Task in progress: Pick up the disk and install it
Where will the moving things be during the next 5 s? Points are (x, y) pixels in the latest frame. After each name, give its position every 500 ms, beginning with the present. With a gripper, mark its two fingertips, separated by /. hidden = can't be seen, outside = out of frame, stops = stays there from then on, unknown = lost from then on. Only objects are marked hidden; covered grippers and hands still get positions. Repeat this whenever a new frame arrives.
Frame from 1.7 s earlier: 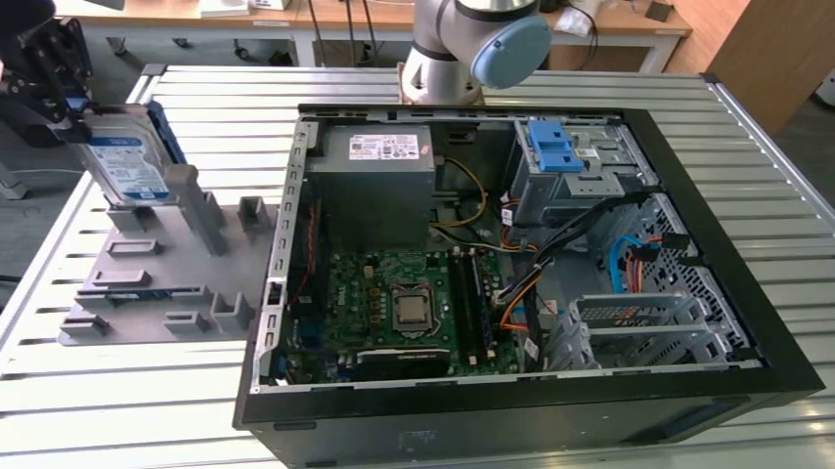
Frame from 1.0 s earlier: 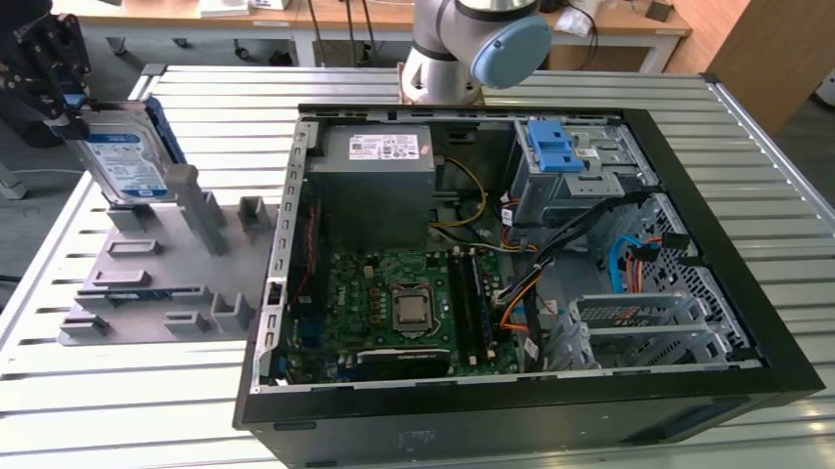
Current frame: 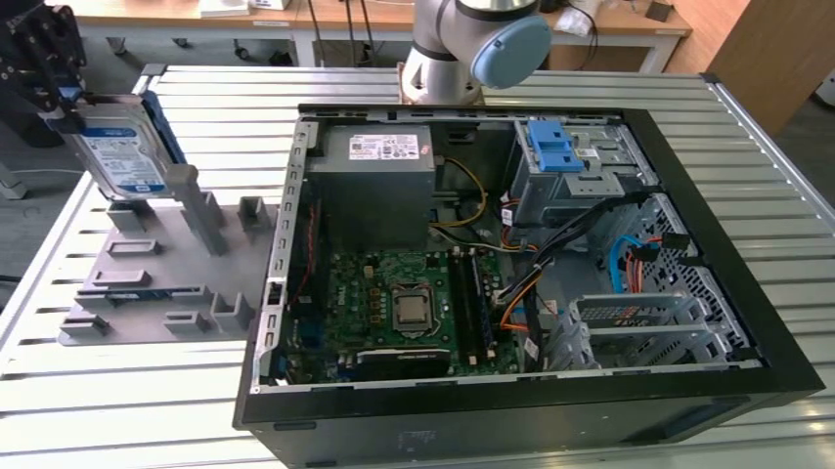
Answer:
hard disk in blue caddy: (127, 146) (125, 143) (124, 141) (123, 140) (122, 139) (121, 137) (121, 136) (120, 136) stops
gripper: (84, 117)/(73, 133) (82, 114)/(71, 130) (81, 112)/(70, 128) (80, 111)/(69, 127) (79, 110)/(68, 125) (79, 108)/(67, 124) (78, 107)/(67, 123) stops

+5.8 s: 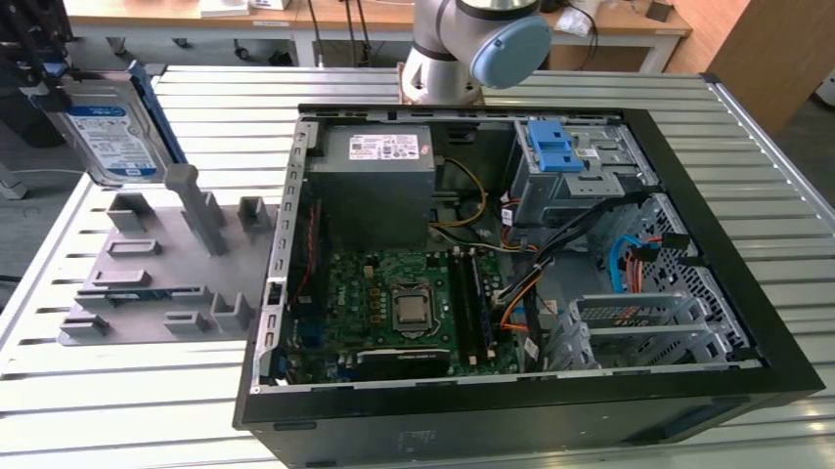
hard disk in blue caddy: (115, 126) (114, 124) (113, 121) (112, 119) (111, 117) (110, 115) (109, 113) (108, 111) stops
gripper: (71, 96)/(60, 111) (70, 93)/(58, 108) (68, 90)/(56, 106) (67, 88)/(55, 103) (66, 86)/(54, 101) (65, 84)/(52, 99) (63, 82)/(51, 97) (62, 80)/(50, 95) (61, 77)/(48, 93) stops

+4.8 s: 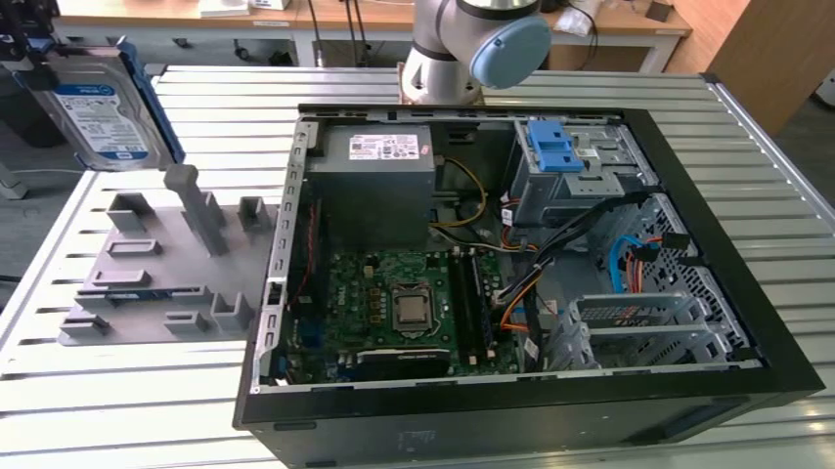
hard disk in blue caddy: (106, 107) (105, 104) (104, 102) (103, 100) (101, 98) (100, 96) (99, 94) (98, 92) (96, 90) stops
gripper: (59, 74)/(46, 89) (58, 72)/(45, 87) (56, 70)/(43, 85) (55, 68)/(42, 83) (54, 65)/(41, 81) (53, 63)/(39, 78) (51, 61)/(38, 76) (50, 59)/(37, 74) (49, 56)/(35, 71) stops

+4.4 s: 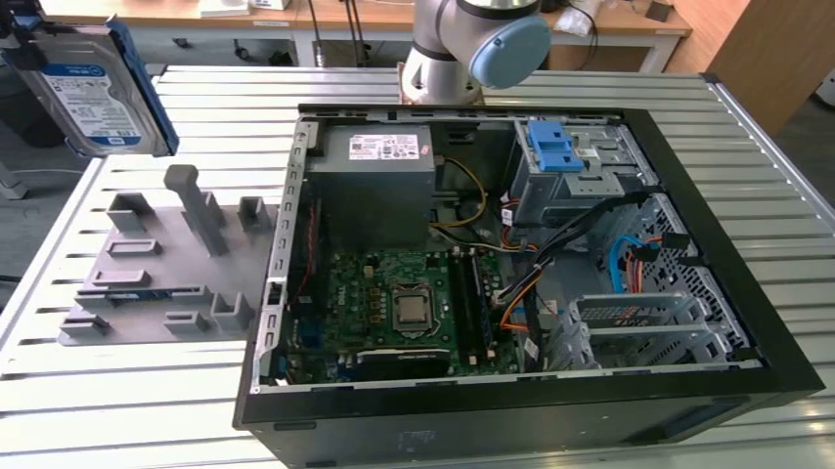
hard disk in blue caddy: (95, 89) (94, 86) (92, 84) (91, 81) (90, 79) (88, 76) (87, 74) (85, 71) (83, 68) stops
gripper: (47, 54)/(34, 69) (46, 52)/(32, 67) (44, 49)/(30, 64) (43, 46)/(29, 61) (41, 44)/(27, 58) (39, 41)/(25, 56) (37, 38)/(23, 53) (35, 35)/(21, 49) (32, 30)/(17, 45) (30, 26)/(15, 41) (28, 23)/(12, 37)

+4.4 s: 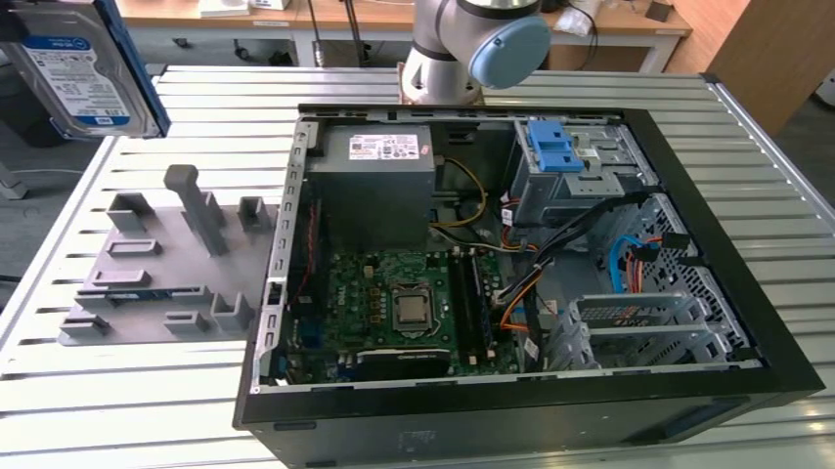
hard disk in blue caddy: (82, 65) (81, 62) (79, 60) (78, 57) (76, 54) (74, 51) (72, 48) (70, 44) (68, 39) (64, 32) (60, 24)
gripper: (30, 27)/(15, 42) (28, 23)/(13, 38) (26, 20)/(10, 35) (24, 17)/(8, 31) (22, 13)/(6, 28) (19, 10)/(3, 25) (17, 7)/(1, 21) (14, 2)/outside outside outside outside

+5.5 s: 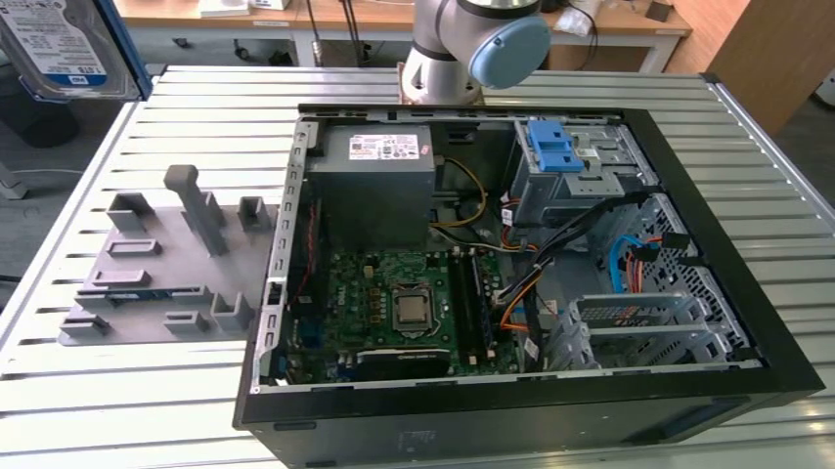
hard disk in blue caddy: (56, 17) (54, 13) (52, 10) (50, 7) (50, 11) (50, 15) (50, 19) (50, 22) (49, 27) (46, 33) (51, 34)

